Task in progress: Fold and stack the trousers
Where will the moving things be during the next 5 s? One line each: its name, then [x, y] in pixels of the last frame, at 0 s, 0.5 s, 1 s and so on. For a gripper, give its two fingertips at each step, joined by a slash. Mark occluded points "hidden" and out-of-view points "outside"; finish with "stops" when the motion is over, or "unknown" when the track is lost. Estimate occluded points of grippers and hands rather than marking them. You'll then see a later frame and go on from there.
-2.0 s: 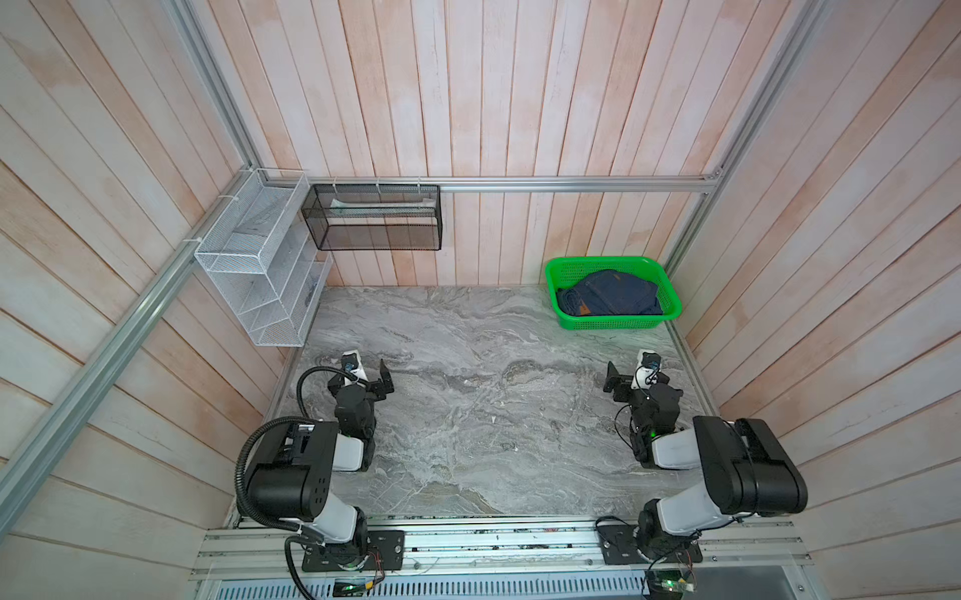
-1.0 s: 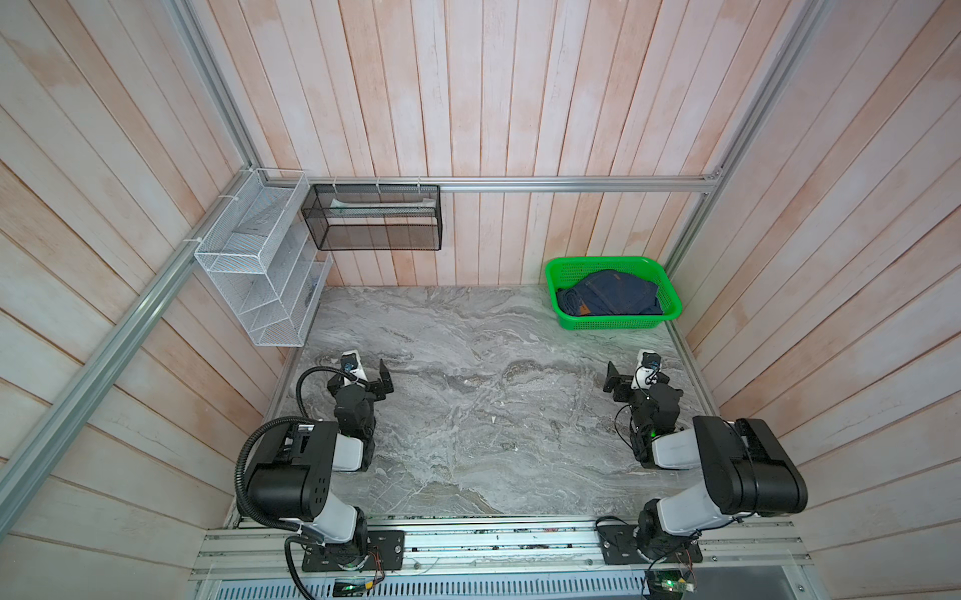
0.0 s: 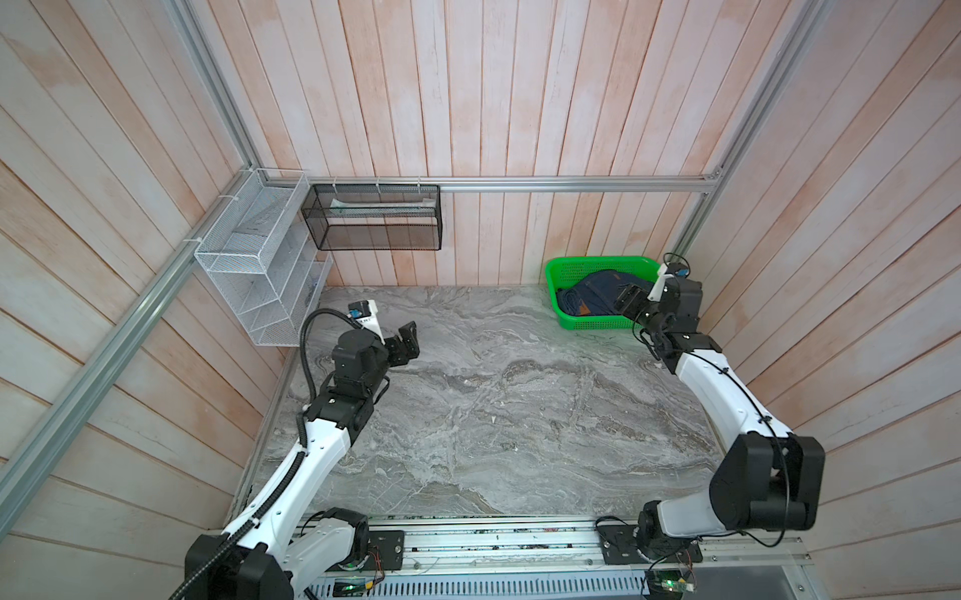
blue jeans: [610, 295] [610, 295] [610, 295] [610, 295] [609, 289] [605, 259] [605, 192] [625, 190] [607, 229] [601, 267] [577, 295]
green plastic basket: [613, 292] [613, 292] [613, 292] [613, 292] [613, 292] [613, 292] [605, 295] [602, 313] stops
robot's left gripper: [380, 331]/[414, 324] [443, 353]/[470, 351] [449, 358]/[476, 356] [450, 363]/[477, 360] [451, 361]/[477, 358] [449, 350]/[475, 349] [468, 348]/[497, 355] [525, 317]/[555, 335] [581, 307]/[604, 330] [591, 300]/[591, 300] [547, 294]/[547, 294]
robot's right gripper: [618, 287]/[640, 299] [577, 275]/[596, 284] [562, 284]/[578, 292] [561, 290]/[573, 296] [564, 285]/[564, 285] [599, 180]/[600, 180] [646, 74]/[646, 73] [674, 58]/[675, 58] [642, 118]/[642, 118] [626, 181]/[627, 180] [607, 248]/[608, 248]

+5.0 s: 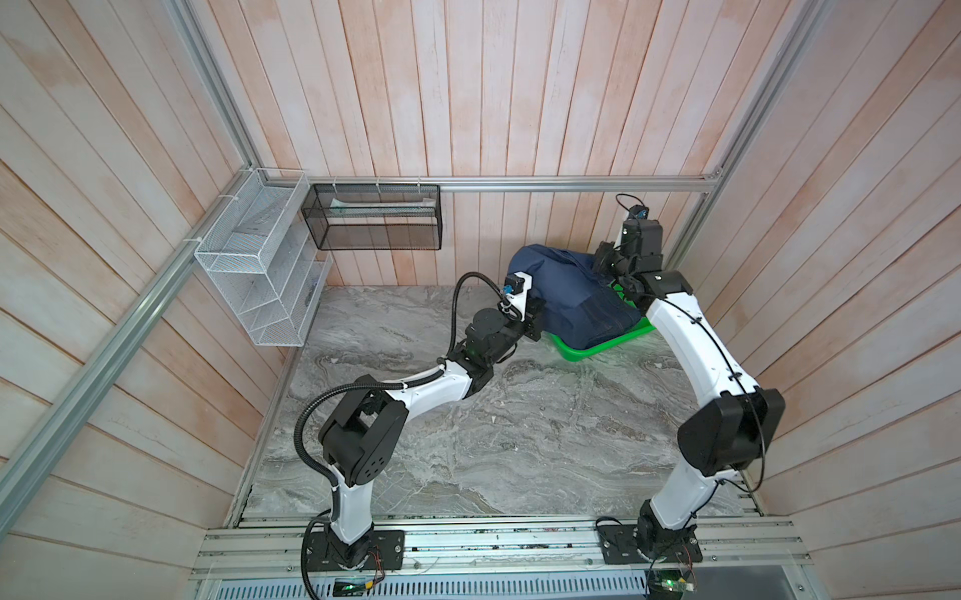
blue jeans: [577, 295] [565, 297] [571, 300] [557, 293] [522, 279] [488, 365] [483, 388] [468, 390] stops
green plastic basket: [604, 312] [604, 310] [604, 310] [604, 310] [604, 310] [603, 309] [602, 309] [601, 307] [598, 300] [585, 291] [587, 294]
robot's left gripper: [547, 294]/[547, 294] [539, 265]/[539, 265] [545, 265]/[546, 265] [546, 259]/[546, 259] [506, 251]/[506, 251] [453, 332]/[453, 332] [415, 347]/[415, 347] [404, 356]/[405, 356] stops
robot's right gripper: [607, 248]/[608, 248] [584, 295]/[616, 297] [555, 320]/[587, 306] [568, 288]/[569, 288] [566, 228]/[566, 228] [528, 336]/[555, 318] [569, 320]/[603, 324] [581, 344]/[606, 356] [574, 328]/[593, 341] [573, 297]/[593, 313] [576, 342]/[598, 359]

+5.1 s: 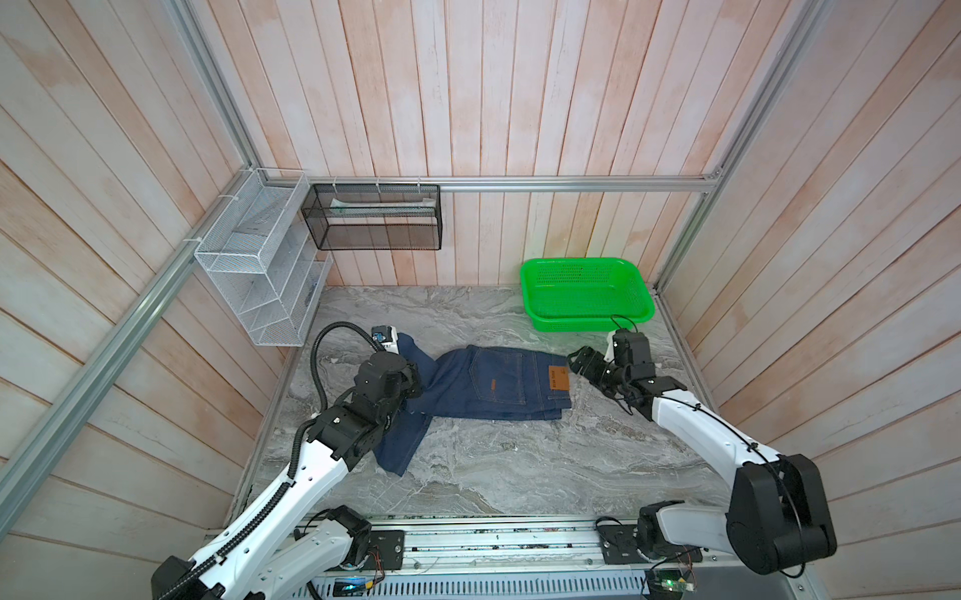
blue jeans: [468, 390] [468, 391] [467, 393] [484, 408] [522, 436] [534, 431] [562, 418] [586, 411] [582, 410] [564, 411] [550, 416]
robot's left gripper: [407, 361]/[407, 361] [405, 363]/[406, 363] [404, 364]/[405, 363] [390, 374]/[392, 374] [409, 387]/[418, 387] [385, 394]/[411, 389] [368, 419]/[390, 407] [396, 441]/[412, 427] [421, 437]/[422, 436] [386, 378]/[387, 377] [420, 421]/[420, 421]
robot's right gripper: [570, 357]/[591, 373] [557, 392]/[573, 407] [554, 397]/[560, 405] [594, 365]/[594, 366] [628, 409]/[628, 410] [656, 382]/[656, 383] [698, 347]/[698, 348] [701, 341]/[701, 342] [699, 341]/[699, 341] [683, 346]/[683, 346] [668, 365]/[669, 365]

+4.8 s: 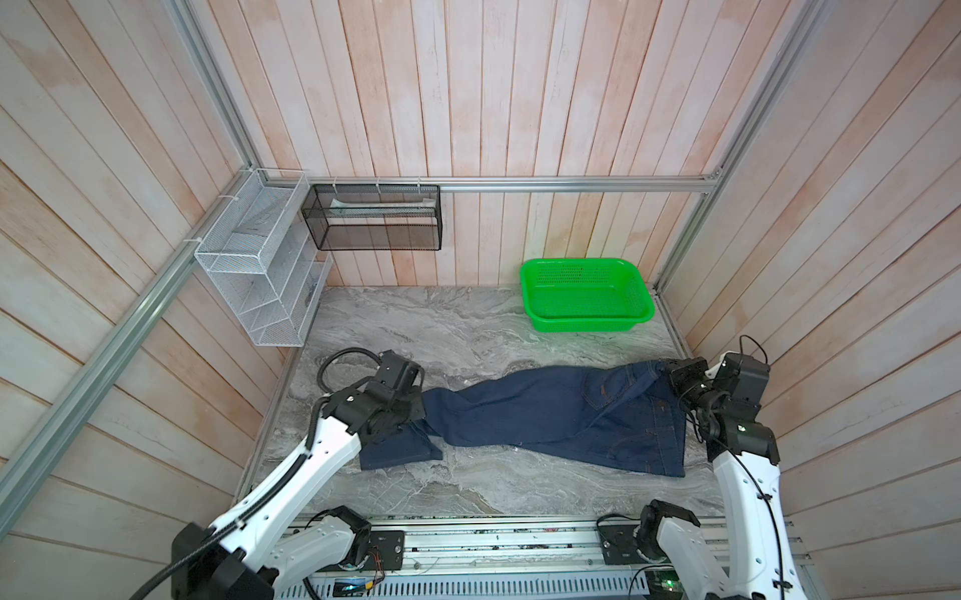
robot's left gripper: [411, 405]/[412, 405] [423, 409]/[433, 407] [409, 414]/[431, 407] [423, 468]/[438, 463] [419, 471]/[436, 466] [422, 470]/[425, 470] [400, 427]/[400, 427] [308, 411]/[308, 411] [283, 389]/[283, 389] [338, 357]/[338, 357] [316, 357]/[316, 357]
robot's right gripper: [669, 362]/[669, 362] [664, 369]/[664, 369] [665, 367]/[665, 368] [665, 367]/[665, 367] [665, 366]/[665, 367] [665, 366]/[666, 367] [672, 360]/[672, 361] [698, 346]/[698, 347] [721, 359]/[721, 360] [700, 368]/[700, 368] [707, 368]/[707, 369]

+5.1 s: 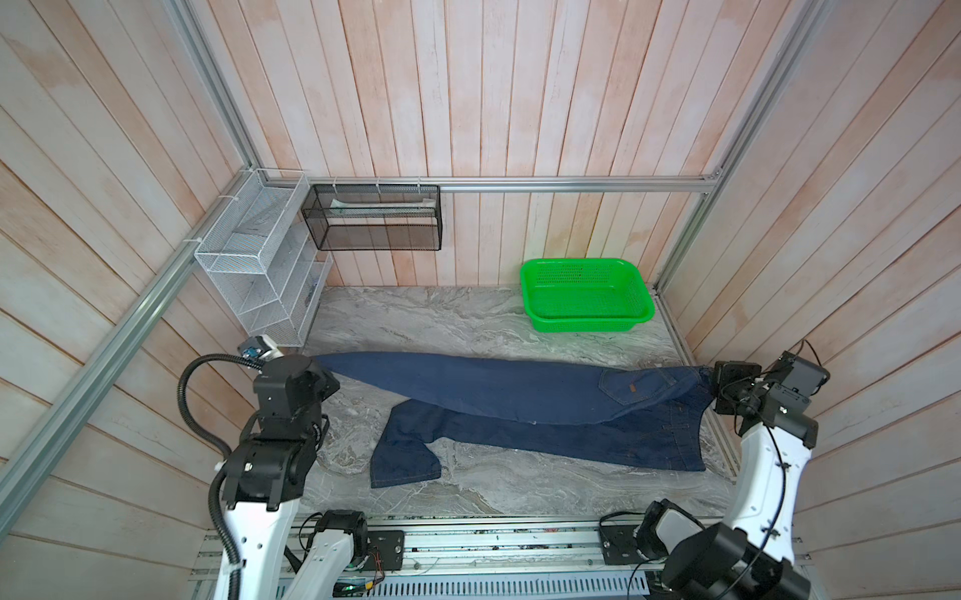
blue jeans: [529, 411] [513, 431] [524, 436] [520, 421] [515, 403] [516, 393] [517, 390] [517, 390] [517, 390] [536, 404] [541, 408]
robot's left gripper: [307, 364]/[307, 364] [255, 407]/[255, 407] [330, 376]/[330, 376] [343, 332]/[343, 332] [344, 311]/[344, 311] [342, 302]/[342, 302] [339, 311]/[355, 302] [326, 313]/[349, 300] [371, 393]/[393, 380] [362, 407]/[386, 393] [369, 437]/[392, 422]
robot's right gripper: [712, 371]/[711, 371] [698, 394]/[698, 394] [678, 398]/[678, 399] [664, 363]/[664, 364] [649, 343]/[649, 344] [646, 333]/[646, 335] [651, 323]/[656, 337] [661, 328]/[668, 342] [604, 405]/[610, 414] [633, 431]/[642, 443] [636, 409]/[647, 421]

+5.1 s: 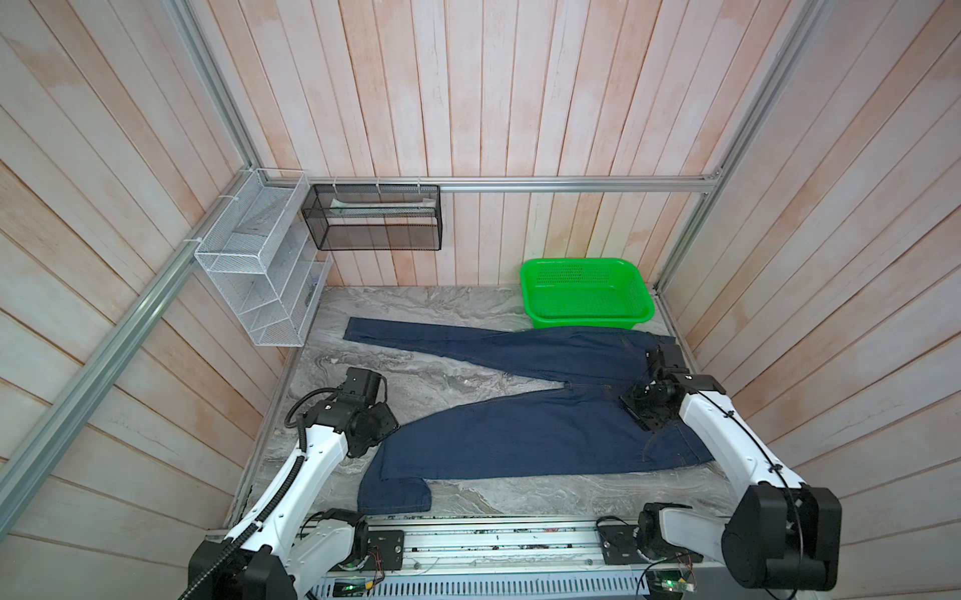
robot's left gripper: [370, 440]/[392, 425] [361, 455]/[382, 436] [375, 466]/[396, 450] [393, 493]/[411, 480] [387, 458]/[387, 458] [360, 439]/[373, 432] [396, 431]/[415, 420] [381, 458]/[397, 443] [359, 447]/[373, 430] [351, 448]/[367, 429] [368, 382]/[385, 366]
robot's right gripper: [622, 406]/[633, 418] [597, 428]/[604, 435] [629, 416]/[635, 424] [630, 417]/[636, 424] [630, 417]/[636, 425] [626, 422]/[633, 430] [627, 416]/[638, 427] [653, 416]/[662, 429] [648, 424]/[655, 438] [656, 449]/[662, 464] [629, 384]/[635, 395]

